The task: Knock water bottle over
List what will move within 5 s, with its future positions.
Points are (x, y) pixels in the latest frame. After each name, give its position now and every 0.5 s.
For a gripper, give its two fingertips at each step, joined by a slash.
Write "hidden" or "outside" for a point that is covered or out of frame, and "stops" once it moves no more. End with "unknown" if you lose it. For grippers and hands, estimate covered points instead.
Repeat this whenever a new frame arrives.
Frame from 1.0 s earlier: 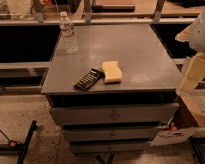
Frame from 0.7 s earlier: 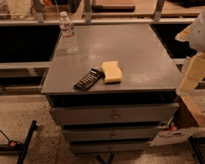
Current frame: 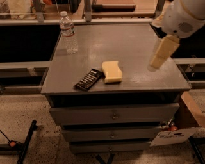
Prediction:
robot gripper with yellow fingers: (152, 69)/(152, 23) (121, 50)/(129, 12) (103, 43)/(116, 9) (94, 41)/(111, 8) (90, 39)/(108, 8) (83, 37)/(101, 8) (74, 36)/(92, 10) (66, 36)/(84, 12) (60, 37)/(78, 15) (55, 34)/(68, 20) (57, 31)/(65, 24)

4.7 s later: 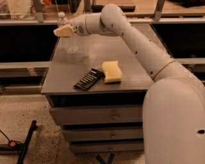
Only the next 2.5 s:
clear plastic water bottle: (67, 34) (68, 34) (76, 29) (85, 23) (91, 24) (94, 36)
robot gripper with yellow fingers: (55, 32)/(65, 22) (58, 31)/(64, 24) (66, 26)/(70, 21) (76, 24)/(80, 19) (82, 28)/(85, 22) (86, 40)/(88, 33)

